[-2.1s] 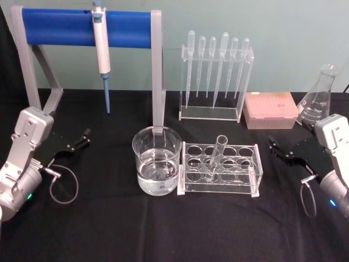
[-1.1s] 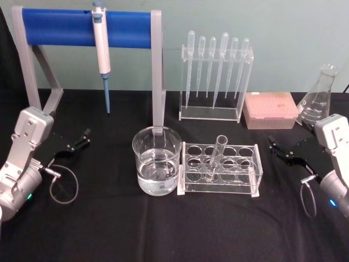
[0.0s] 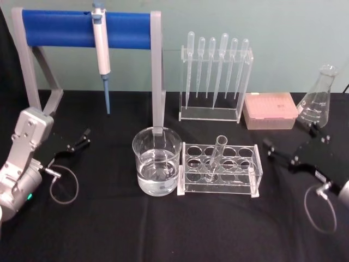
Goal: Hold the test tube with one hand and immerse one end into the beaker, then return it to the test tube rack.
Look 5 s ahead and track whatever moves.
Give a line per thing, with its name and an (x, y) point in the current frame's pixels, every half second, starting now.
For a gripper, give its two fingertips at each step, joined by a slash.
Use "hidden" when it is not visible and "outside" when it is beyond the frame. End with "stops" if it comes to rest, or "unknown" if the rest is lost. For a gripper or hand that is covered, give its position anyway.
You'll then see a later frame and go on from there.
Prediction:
glass test tube: (216, 159) (216, 159) (216, 159) (216, 159) (216, 159) (216, 159) (218, 144) (220, 130) (221, 115) (221, 109) (221, 103)
robot's right gripper: (265, 146)/(296, 125) (240, 173)/(269, 148) (210, 166)/(239, 142) (198, 159)/(228, 136) (201, 157)/(226, 137) (209, 151)/(219, 143) (211, 150)/(218, 144) (216, 127)/(222, 121) (214, 103)/(220, 96) (214, 88)/(220, 82) (214, 88)/(220, 82)

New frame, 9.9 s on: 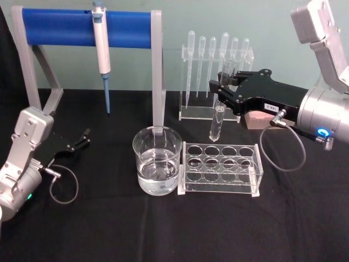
glass test tube: (221, 101) (221, 101) (221, 101) (221, 101) (221, 101) (220, 99) (207, 94) (184, 97) (171, 114) (163, 126) (162, 137)
robot's right gripper: (214, 87)/(220, 81) (214, 87)/(220, 81) (214, 87)/(220, 81) (214, 87)/(220, 81) (214, 87)/(220, 81) (214, 88)/(220, 82) (200, 77)/(207, 71) (171, 83)/(177, 77) (160, 101)/(166, 94) (154, 114)/(160, 107) (152, 125)/(158, 119)

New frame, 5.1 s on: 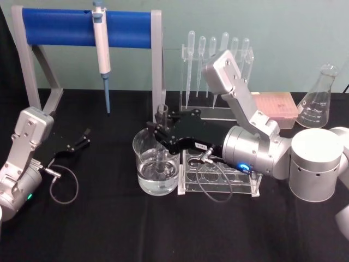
glass test tube: (161, 139) (162, 147) (163, 149) stops
robot's right gripper: (152, 128)/(158, 121) (153, 137)/(158, 130) (155, 139)/(160, 133) stops

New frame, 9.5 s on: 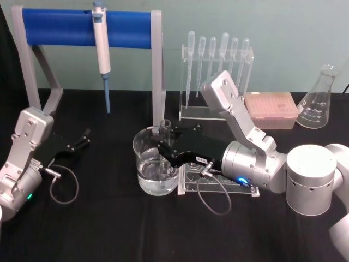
glass test tube: (165, 151) (163, 146) (161, 142) (161, 121) (186, 107) (216, 120) (217, 126) (218, 131) (218, 138) (218, 145) (217, 151)
robot's right gripper: (155, 142)/(161, 136) (155, 142)/(161, 136) (155, 142)/(161, 135) (151, 106)/(157, 100) (171, 88)/(178, 81) (218, 118)/(225, 112) (218, 125)/(225, 119) (213, 119)/(220, 113) (211, 129)/(217, 124) (210, 139)/(217, 134) (208, 139)/(218, 131)

